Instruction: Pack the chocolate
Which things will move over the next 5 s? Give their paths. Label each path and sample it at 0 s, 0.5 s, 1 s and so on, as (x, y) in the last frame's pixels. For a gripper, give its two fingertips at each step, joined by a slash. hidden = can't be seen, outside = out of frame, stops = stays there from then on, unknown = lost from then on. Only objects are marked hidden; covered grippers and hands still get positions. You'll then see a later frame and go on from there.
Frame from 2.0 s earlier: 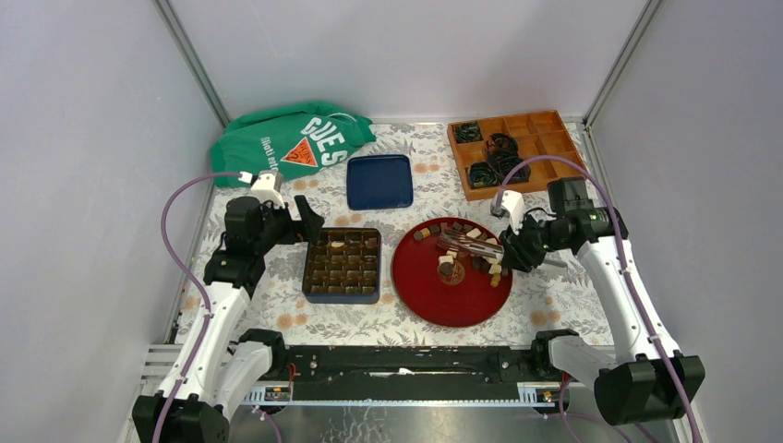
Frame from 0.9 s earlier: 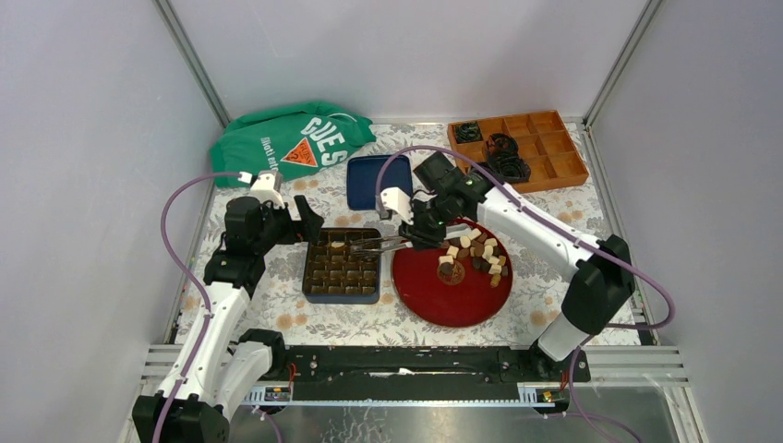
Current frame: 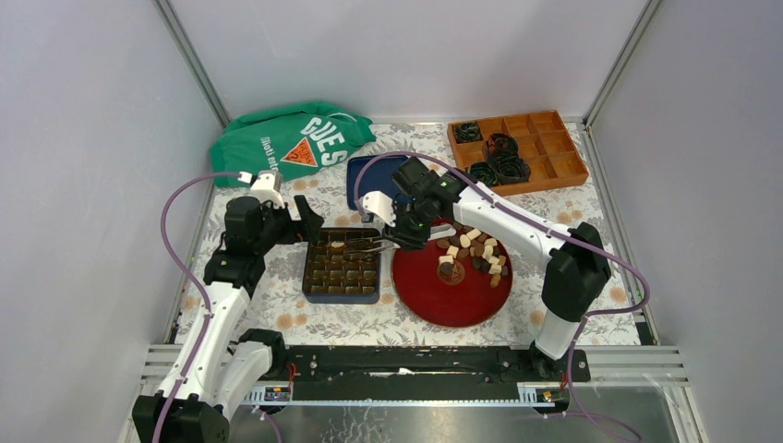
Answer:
metal tongs: (399, 240) (401, 238) (405, 239) (437, 229) (481, 241) (489, 246) (494, 249) (497, 252) (500, 254) (509, 263) (511, 275)
robot's left gripper: (291, 218)/(321, 217) (291, 218)/(321, 217) (291, 218)/(321, 217) (291, 218)/(321, 217) (291, 217)/(321, 217) (287, 216)/(319, 215) (289, 217)/(321, 218) (291, 219)/(323, 221) (295, 216)/(326, 219) (313, 220)/(342, 228) (318, 222)/(347, 230)
robot's right gripper: (405, 249)/(406, 237) (405, 250)/(406, 236) (410, 249)/(411, 235) (439, 242)/(441, 229) (482, 253)/(488, 242) (491, 259)/(498, 249) (494, 259)/(501, 249) (497, 259)/(504, 249) (499, 263)/(507, 252) (508, 272)/(514, 262) (514, 290)/(520, 279)

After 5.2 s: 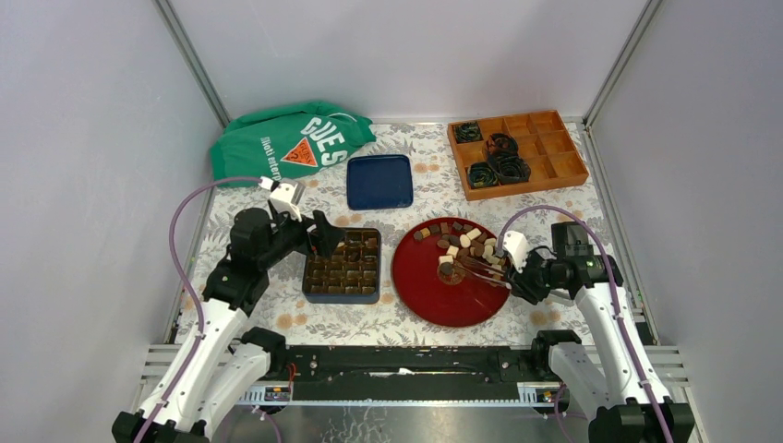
metal tongs: (510, 280) (509, 286) (503, 280) (498, 277) (495, 278) (494, 278) (493, 276) (487, 270) (469, 262) (448, 256) (437, 238)
dark square chocolate piece: (445, 268) (445, 268) (445, 268) (443, 268) (442, 268) (441, 268) (439, 265) (432, 260) (411, 257) (388, 257) (374, 241)
robot's left gripper: (316, 220)/(345, 229) (315, 222)/(344, 231) (314, 221)/(343, 230) (314, 221)/(343, 230) (315, 222)/(344, 231) (315, 225)/(344, 231) (300, 229)/(326, 228) (303, 241)/(315, 239) (306, 246)/(312, 245) (312, 247)/(312, 247) (312, 236)/(312, 236)
robot's right gripper: (513, 292)/(518, 281) (508, 296)/(513, 284) (503, 287)/(509, 276) (497, 288)/(503, 276) (494, 289)/(499, 277) (493, 290)/(497, 279) (495, 288)/(500, 277) (489, 280)/(493, 269) (476, 271)/(478, 259) (454, 264)/(454, 253) (442, 245)/(443, 233)

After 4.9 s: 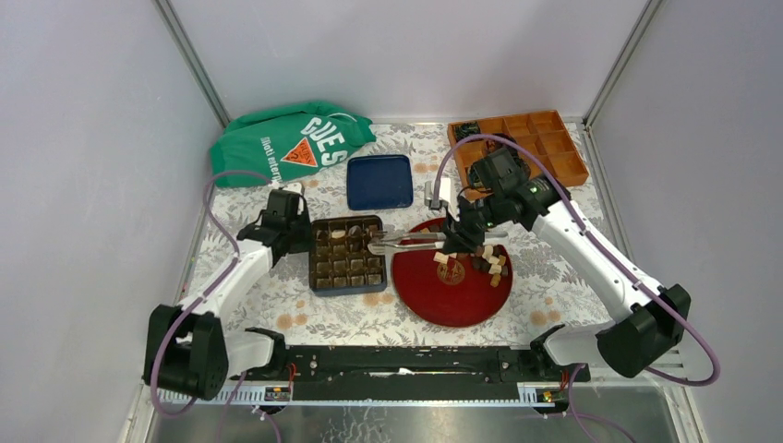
metal tongs: (437, 241) (437, 231) (413, 243) (389, 236) (387, 238) (387, 239) (395, 239) (448, 237) (498, 246) (521, 256) (527, 258)
dark square chocolate piece: (376, 244) (372, 233) (354, 254) (337, 244) (338, 246) (341, 253) stops
robot's left gripper: (312, 242)/(312, 242) (312, 231)/(312, 231) (311, 242)/(311, 242) (313, 249)/(313, 249) (315, 250)/(315, 250) (315, 251)/(317, 251) (313, 248)/(318, 247) (299, 224)/(330, 222) (327, 191)/(353, 198) (317, 203)/(345, 209) (316, 205)/(345, 209)
robot's right gripper: (443, 251)/(443, 239) (443, 239)/(443, 227) (420, 252)/(419, 239) (396, 245)/(396, 233) (392, 247)/(393, 236) (392, 250)/(393, 238) (393, 250)/(394, 237) (456, 234)/(460, 222) (500, 258)/(507, 248) (524, 269)/(532, 259) (525, 271)/(534, 261)

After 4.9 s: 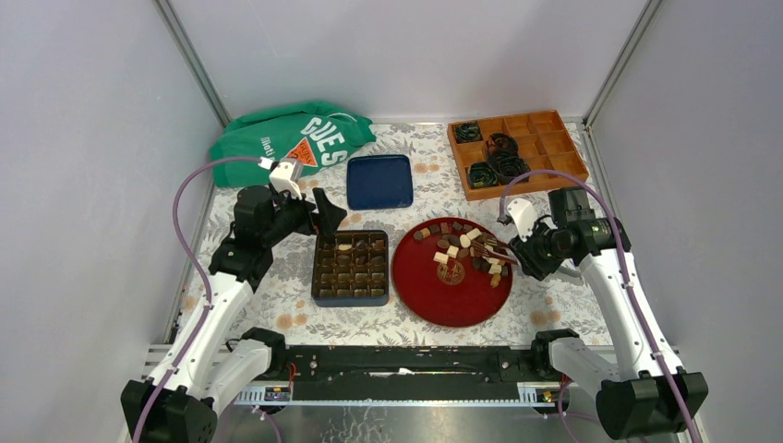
metal tongs: (527, 258) (525, 259) (523, 259) (520, 257) (514, 252) (491, 239) (470, 242) (445, 244) (422, 235) (402, 232) (382, 239)
blue compartmented chocolate box: (351, 267) (351, 267) (351, 267) (351, 267) (351, 267) (351, 267) (351, 267) (350, 264) (347, 253) (346, 250) (350, 259)
dark chocolate piece: (360, 246) (360, 246) (360, 246) (360, 246) (360, 246) (360, 246) (360, 246) (359, 243) (354, 228) hidden hidden
dark square chocolate piece: (343, 257) (343, 257) (343, 257) (343, 257) (343, 257) (343, 257) (343, 257) (342, 254) (338, 243) (337, 240) (342, 250)
brown chocolate piece: (477, 242) (477, 242) (477, 242) (475, 242) (466, 236) (438, 224) (412, 232) (385, 243) (356, 237) (338, 234) (327, 246)
robot's left gripper: (316, 205)/(345, 209) (316, 204)/(345, 209) (316, 205)/(345, 209) (316, 205)/(345, 210) (307, 213)/(337, 212) (310, 240)/(326, 237) (315, 239)/(321, 238) (318, 242)/(318, 242) (309, 222)/(309, 222) (305, 220)/(305, 220) (312, 234)/(312, 234)
robot's right gripper: (526, 271)/(534, 260) (524, 272)/(533, 261) (523, 271)/(532, 261) (522, 269)/(530, 259) (512, 264)/(519, 254) (490, 251)/(496, 241) (473, 254)/(477, 244) (449, 254)/(450, 242) (426, 241)/(426, 229) (405, 250)/(404, 236) (384, 248)/(383, 235)

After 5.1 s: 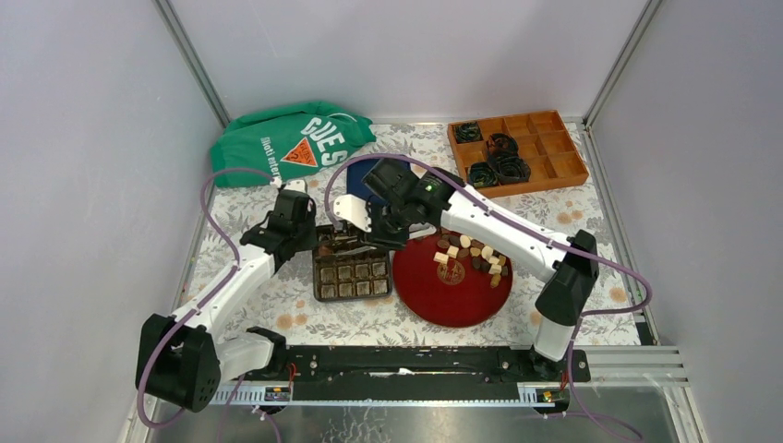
metal tongs: (377, 241) (374, 242) (371, 242) (371, 242) (385, 247) (426, 244) (468, 240) (488, 241) (491, 245) (494, 250) (495, 254)
robot's left gripper: (313, 236)/(313, 236) (314, 238)/(314, 238) (315, 238)/(315, 238) (314, 238)/(314, 238) (310, 239)/(310, 239) (306, 240)/(306, 240) (307, 243)/(307, 243) (305, 244)/(310, 243) (293, 218)/(325, 215) (302, 212)/(333, 220) (305, 213)/(335, 221)
robot's right gripper: (382, 249)/(382, 236) (379, 251)/(379, 239) (377, 252)/(377, 240) (376, 254)/(377, 238) (389, 256)/(389, 244) (449, 240)/(451, 230) (487, 251)/(493, 241) (490, 254)/(495, 245) (495, 258)/(500, 248) (499, 261)/(503, 251) (499, 265)/(503, 254)

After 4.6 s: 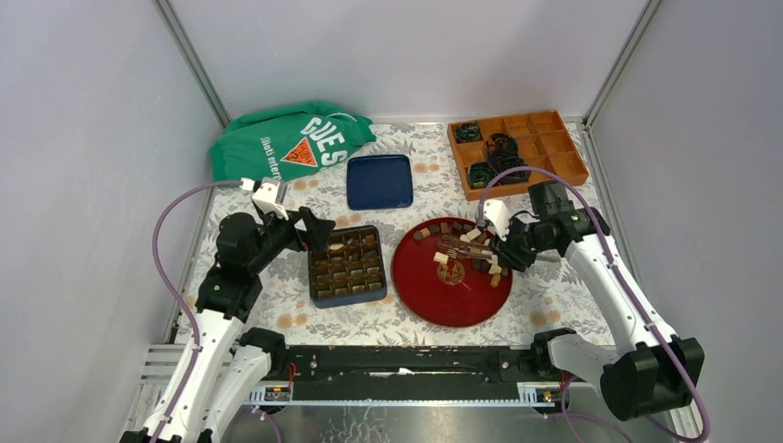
metal tongs: (495, 252) (494, 255) (492, 255) (490, 255) (489, 255) (476, 252) (454, 247) (433, 249) (423, 253) (425, 251) (429, 244)
dark chocolate piece: (351, 244) (351, 244) (351, 244) (351, 244) (351, 244) (351, 244) (351, 244) (351, 244) (351, 244) (352, 239) (356, 225)
white square chocolate piece: (440, 257) (440, 257) (440, 257) (441, 257) (441, 256) (426, 255) (398, 253) (375, 259) (368, 267) (369, 263) (371, 248)
robot's left gripper: (304, 213)/(334, 220) (305, 213)/(335, 221) (305, 213)/(335, 221) (305, 213)/(335, 221) (305, 213)/(335, 221) (305, 214)/(335, 221) (299, 230)/(323, 226) (302, 243)/(312, 240) (307, 247)/(312, 246) (309, 242)/(309, 242) (309, 227)/(309, 227)
robot's right gripper: (500, 263)/(504, 253) (498, 265)/(502, 254) (496, 265)/(501, 253) (493, 267)/(496, 255) (492, 268)/(495, 259) (491, 261)/(494, 252) (468, 249)/(470, 239) (435, 257)/(434, 247) (428, 262)/(427, 252) (430, 261)/(429, 251) (438, 250)/(437, 238)

